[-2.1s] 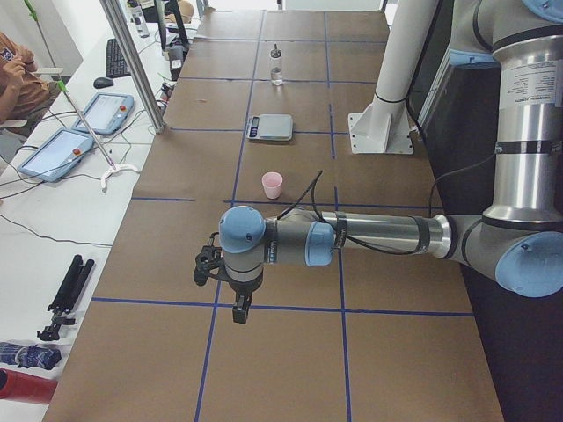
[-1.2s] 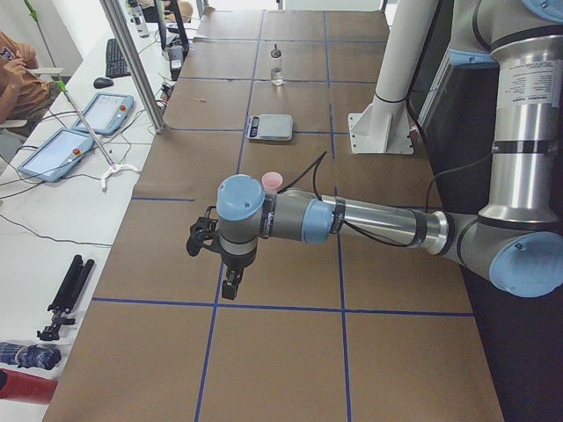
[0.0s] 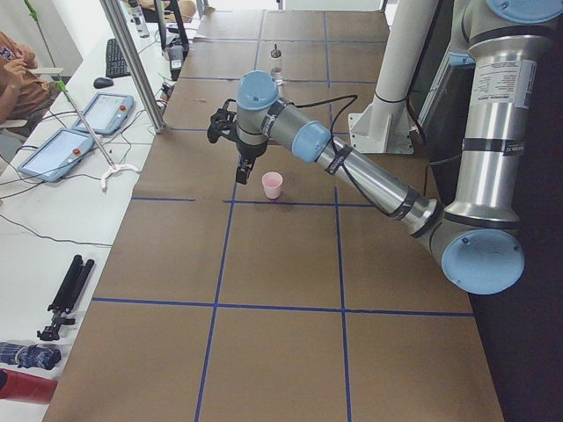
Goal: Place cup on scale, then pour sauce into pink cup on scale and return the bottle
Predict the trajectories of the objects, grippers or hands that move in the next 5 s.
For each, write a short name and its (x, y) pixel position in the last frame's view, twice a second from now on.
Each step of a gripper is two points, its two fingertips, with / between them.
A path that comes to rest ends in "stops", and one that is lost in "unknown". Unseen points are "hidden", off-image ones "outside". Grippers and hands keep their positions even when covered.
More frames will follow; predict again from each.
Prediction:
pink cup: (273, 185) (273, 185) (273, 185) (273, 185) (273, 185) (273, 185) (273, 185) (273, 185) (272, 177) (272, 160) (271, 144)
robot's left gripper: (244, 182)/(255, 157) (253, 177)/(260, 153) (263, 179)/(264, 158) (264, 187)/(264, 167) (266, 196)/(265, 176) (272, 198)/(271, 179) (275, 198)/(274, 180) (273, 198)/(273, 184) (272, 193)/(272, 188) (274, 181)/(274, 180) (272, 147)/(272, 147)

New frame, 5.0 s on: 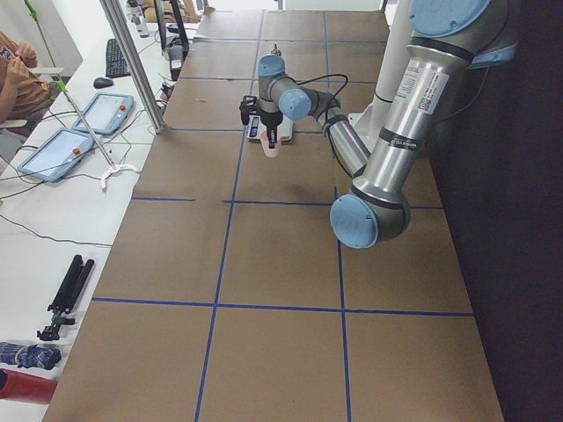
pink cup: (271, 144) (269, 114) (270, 111) (272, 111) (273, 111) (273, 113) stops
robot's left gripper: (272, 147)/(272, 146) (271, 118)/(271, 117) (275, 110)/(275, 109) (274, 115)/(274, 114) (276, 116)/(276, 116) (277, 117)/(277, 117) (276, 118)/(276, 118) (275, 119)/(275, 119) (276, 122)/(274, 118) (277, 122)/(271, 107) (277, 118)/(271, 102)

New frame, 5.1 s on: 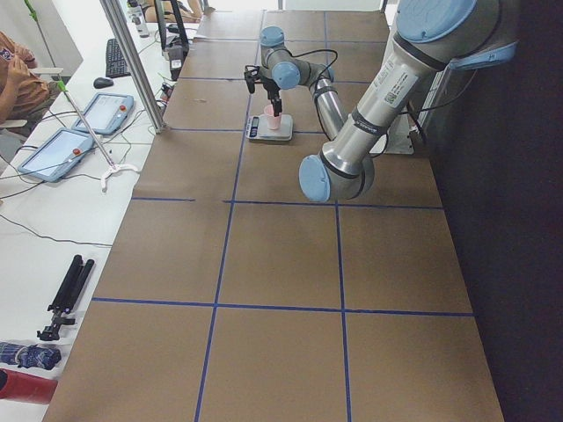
robot's left gripper: (277, 117)/(272, 101) (271, 120)/(268, 104) (260, 133)/(260, 116) (250, 145)/(254, 128) (245, 151)/(251, 134) (244, 153)/(251, 136) stops
robot's right gripper: outside (277, 3)/outside (287, 11)/(290, 5) (296, 22)/(299, 17) (300, 38)/(302, 31) (303, 52)/(303, 43) (301, 63)/(300, 55) (299, 65)/(297, 56) (296, 71)/(294, 61) (294, 71)/(293, 61) (291, 69)/(290, 59)

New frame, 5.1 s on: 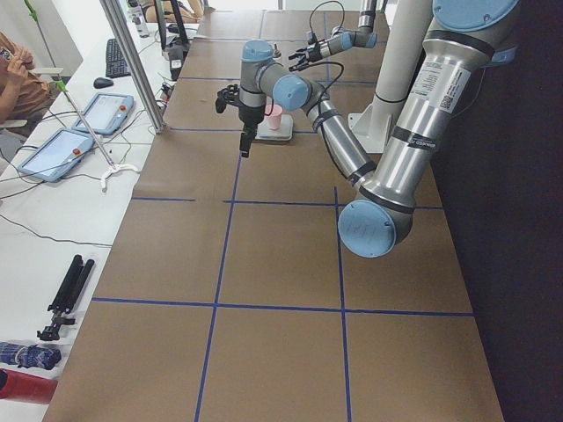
clear glass sauce bottle: (276, 67) (276, 67) (276, 67) (276, 67) (276, 67) (276, 67) (276, 67) (276, 65) (273, 60) (271, 55) (267, 55)
robot's right gripper: (290, 69)/(290, 59) (289, 69)/(288, 59) (284, 74)/(284, 64) (280, 74)/(280, 64) (277, 72)/(278, 62) (275, 73)/(276, 63) (275, 74)/(275, 64) (273, 72)/(273, 64) (272, 67)/(270, 59) (268, 64)/(266, 55) (264, 64)/(261, 53)

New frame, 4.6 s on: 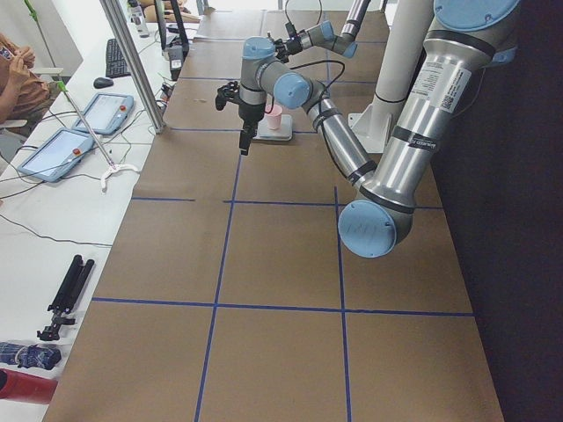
clear glass sauce bottle: (271, 55) (266, 55) (261, 56) (258, 58) (257, 64) (259, 69) (262, 72) stops
robot's left gripper: (245, 155)/(252, 138) (239, 155)/(246, 138) (221, 172)/(233, 156) (197, 212)/(216, 195) (184, 231)/(208, 216) (186, 241)/(209, 225) (189, 247)/(212, 230) (188, 248)/(212, 231) (187, 248)/(211, 231) (187, 249)/(211, 232) (187, 253)/(211, 236)
robot's right gripper: (268, 64)/(265, 55) (263, 65)/(260, 54) (258, 68)/(255, 55) (256, 68)/(253, 54) (254, 73)/(251, 59) (256, 78)/(254, 64) (259, 80)/(258, 67) (259, 83)/(258, 69) (261, 81)/(261, 69) (263, 79)/(263, 67) (263, 76)/(263, 65)

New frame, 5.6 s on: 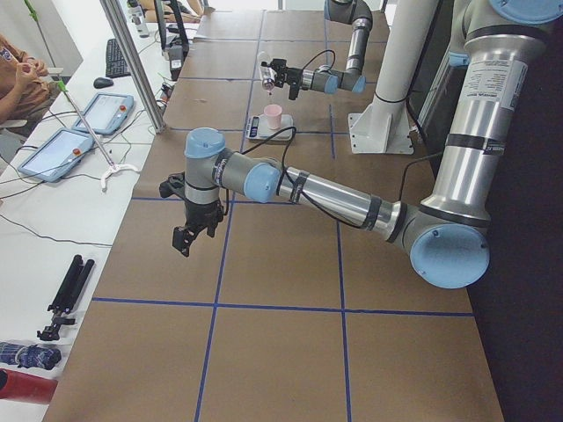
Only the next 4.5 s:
robot's left gripper: (186, 254)/(210, 237) (186, 254)/(209, 237) (185, 254)/(209, 237) (185, 254)/(209, 237) (185, 254)/(209, 237) (185, 254)/(209, 237) (185, 253)/(209, 236) (184, 253)/(208, 236) (193, 267)/(217, 247) (196, 288)/(220, 266)

